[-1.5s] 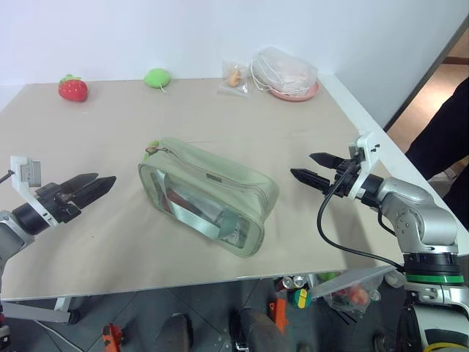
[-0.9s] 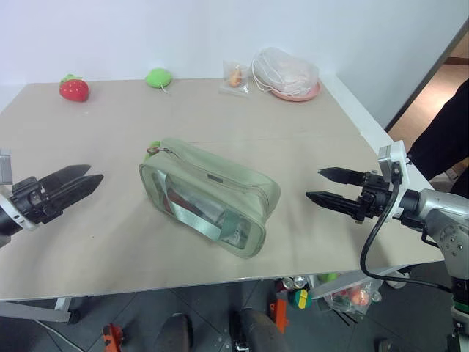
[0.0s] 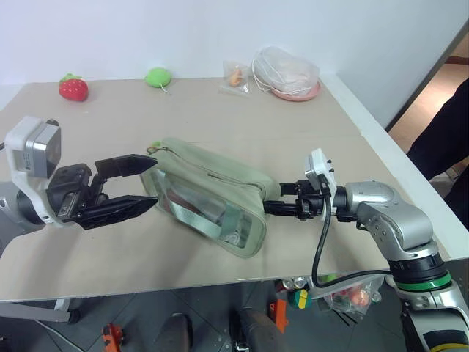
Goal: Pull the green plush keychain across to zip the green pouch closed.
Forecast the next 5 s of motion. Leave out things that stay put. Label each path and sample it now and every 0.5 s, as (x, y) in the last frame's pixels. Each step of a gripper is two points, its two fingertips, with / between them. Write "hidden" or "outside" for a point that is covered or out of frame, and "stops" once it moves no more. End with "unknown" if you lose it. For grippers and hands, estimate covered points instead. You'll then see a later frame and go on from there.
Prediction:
green pouch with clear window: (210, 197) (180, 199) (151, 202) (147, 196) (153, 195) (160, 195) stops
green plush keychain: (155, 152) hidden hidden hidden hidden (97, 172) (100, 165) (105, 158) (101, 161) stops
left gripper: (158, 161)/(159, 199) (99, 156)/(100, 179) (40, 150)/(40, 159) (38, 142)/(39, 149) (56, 139)/(57, 145) (52, 143)/(53, 146) (49, 157)/(51, 160) (46, 167)/(48, 169) (49, 167)/(52, 169) (77, 172)/(81, 182) (111, 172)/(114, 196)
right gripper: (265, 188)/(256, 205) (238, 184)/(232, 195) (210, 179)/(208, 185) (208, 176)/(208, 181) (214, 174)/(214, 178) (222, 174)/(221, 180) (223, 173)/(221, 186) (226, 173)/(224, 190) (253, 181)/(253, 199) (246, 191)/(246, 209) (236, 191)/(234, 213)

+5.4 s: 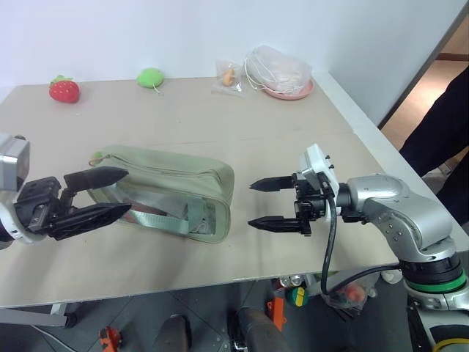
green plush keychain: (100, 161) (100, 161) (96, 175) (92, 189) (88, 197) (83, 202) (78, 198) (73, 186) (85, 153) (137, 201) (122, 215)
left gripper: (129, 172)/(132, 205) (134, 177)/(138, 218) (123, 173)/(128, 208) (111, 169)/(118, 198) (74, 180)/(82, 196) (61, 198)/(70, 203) (73, 202)/(81, 204) (81, 189)/(84, 192) (94, 156)/(98, 161) (131, 158)/(136, 166) (111, 150)/(114, 156)
right gripper: (249, 187)/(248, 223) (231, 183)/(225, 218) (231, 183)/(227, 206) (231, 183)/(229, 193) (231, 187)/(228, 192) (227, 191)/(225, 196) stops

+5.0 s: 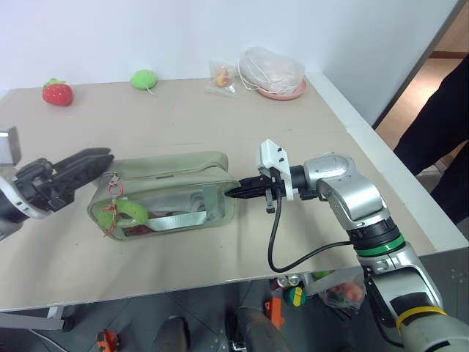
green pouch with clear window: (163, 196) (160, 196) (159, 197) (160, 198) (168, 192) (182, 187) (189, 185) (191, 181) (191, 178) (192, 176) (199, 170)
green plush keychain: (122, 215) (121, 215) (121, 216) (122, 214) (131, 205) (146, 200) (154, 197) (158, 194) (168, 175) (179, 151) (192, 127)
left gripper: (111, 150)/(114, 156) (80, 200)/(86, 207) (89, 221)/(101, 228) (101, 217)/(105, 222) (111, 209)/(114, 213) (127, 203)/(129, 207) (135, 200)/(137, 204) (139, 199)/(141, 202) (142, 198)/(145, 200) (146, 197)/(149, 199) (152, 191)/(155, 193)
right gripper: (226, 190)/(224, 194) (225, 191)/(222, 195) (224, 191)/(222, 196) (225, 191)/(223, 196) (232, 168)/(229, 188) (228, 132)/(233, 169) (203, 175)/(197, 204) (184, 185)/(173, 211) (185, 163)/(176, 182) (190, 137)/(186, 146) (201, 108)/(199, 112)

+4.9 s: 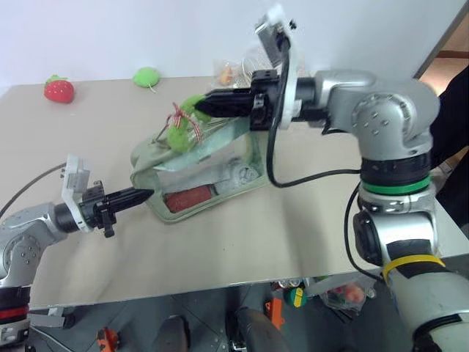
green pouch with clear window: (198, 167) (204, 180) (201, 181) (204, 181) (205, 182) (206, 183) (206, 183) (207, 184) (209, 184) stops
green plush keychain: (188, 122) (207, 145) (158, 132) (182, 151) (187, 148) (191, 146) (188, 146) (187, 147) (187, 147) stops
left gripper: (152, 190)/(155, 191) (155, 197)/(158, 198) (149, 197)/(152, 199) (152, 197)/(155, 199) (153, 197)/(156, 198) (153, 196)/(156, 197) (154, 196)/(157, 198) (155, 197)/(158, 198) (157, 197)/(160, 199) stops
right gripper: (196, 103)/(194, 107) (219, 130)/(217, 133) (172, 118)/(170, 116) (185, 139)/(183, 136) (193, 137)/(190, 136) (208, 133)/(202, 135) (204, 138)/(192, 152) (196, 136)/(186, 146) (190, 131)/(187, 134) (194, 131)/(189, 139) (198, 131)/(192, 144)

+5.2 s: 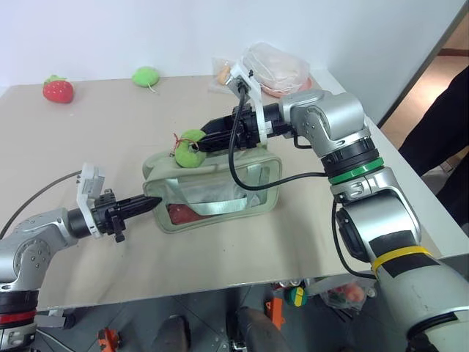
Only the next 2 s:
green plush keychain: (191, 148) (191, 149) (273, 111) (277, 192) (276, 195)
left gripper: (160, 197)/(163, 199) (160, 197)/(163, 199) (160, 199)/(163, 200) (153, 201)/(157, 203) (149, 194)/(153, 196)
right gripper: (198, 132)/(193, 146) (197, 136)/(193, 140) (278, 91)/(275, 98) (283, 178)/(281, 182) (281, 180)/(278, 188)

